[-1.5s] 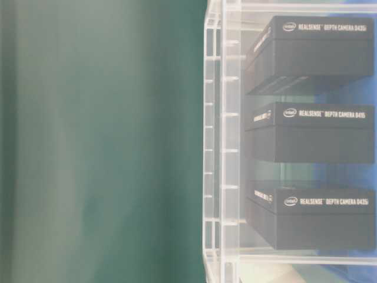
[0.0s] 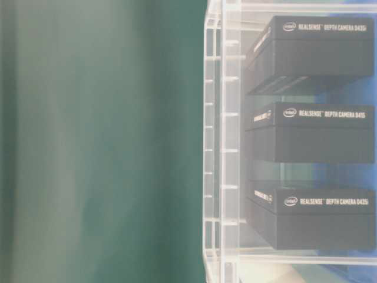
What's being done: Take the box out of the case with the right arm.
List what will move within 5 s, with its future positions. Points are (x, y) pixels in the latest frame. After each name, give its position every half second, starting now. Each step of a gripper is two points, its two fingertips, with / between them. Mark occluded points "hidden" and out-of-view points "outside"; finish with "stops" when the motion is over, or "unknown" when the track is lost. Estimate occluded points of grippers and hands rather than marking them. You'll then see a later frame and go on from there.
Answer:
robot's right gripper: outside outside outside outside outside outside outside outside outside (145, 2)/outside (145, 124)/(153, 56)

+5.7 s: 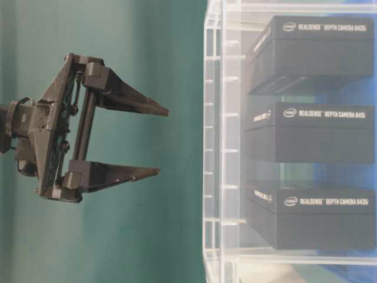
black RealSense D415 box: (311, 133) (311, 133) (311, 133) (311, 133) (311, 133) (311, 133) (311, 133) (311, 133) (311, 132) (301, 132) (232, 135)
robot's right gripper: (151, 177)/(161, 108) (151, 177)/(162, 108) (151, 177)/(162, 108) (151, 177)/(162, 108) (151, 178)/(162, 109) (187, 169)/(192, 99) (248, 173)/(251, 105) (285, 176)/(289, 107) (292, 176)/(297, 108) (291, 164)/(295, 112) (229, 164)/(231, 113)

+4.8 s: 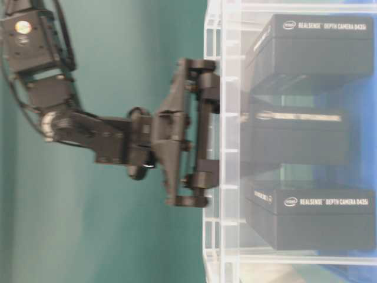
black RealSense D415 box: (287, 135) (156, 134) (99, 128) (98, 123) (99, 120) (99, 119) (99, 120) (99, 120) (91, 106) (77, 82) (84, 62)
robot's right gripper: (273, 168)/(276, 117) (162, 163)/(164, 113) (98, 155)/(102, 104) (99, 153)/(102, 103) (100, 146)/(102, 96) (101, 146)/(102, 96) (101, 146)/(102, 96) (101, 146)/(102, 96) (87, 157)/(92, 99) (39, 128)/(49, 39) (27, 117)/(40, 20)

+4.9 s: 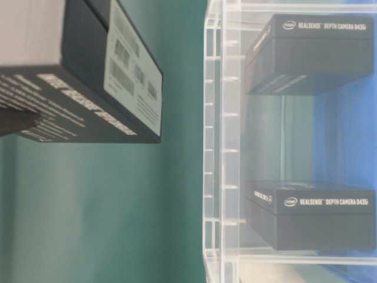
black RealSense D415 box: (66, 62) (169, 63) (273, 65) (356, 69) (358, 86) (360, 103) (361, 107) stops
robot's right gripper: (25, 117)/(39, 20) (71, 136)/(79, 41) (190, 151)/(194, 54) outside outside outside (172, 163)/(187, 41) (110, 149)/(121, 30) (96, 26)/outside outside outside

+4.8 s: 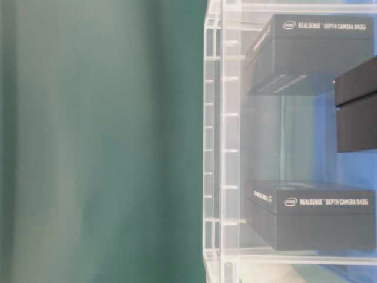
robot's right gripper: outside outside outside outside (141, 91)/(152, 27) (142, 212)/(160, 144) (150, 247)/(168, 177) (149, 249)/(169, 177) (146, 254)/(168, 182) (149, 252)/(170, 181) (148, 251)/(169, 181)

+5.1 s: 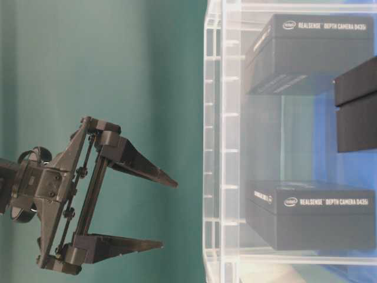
black RealSense D435i box: (311, 215) (311, 215) (311, 215) (311, 215) (311, 215) (309, 214) (298, 211) (231, 204) (161, 199) (129, 196) (130, 196)
robot's right gripper: (149, 251)/(170, 181) (157, 252)/(177, 182) (203, 246)/(215, 175) (261, 247)/(272, 176) (285, 249)/(297, 178) (290, 243)/(301, 188) (284, 238)/(294, 186) (225, 229)/(234, 178) (136, 223)/(147, 173) (124, 221)/(135, 173) (124, 221)/(135, 172)

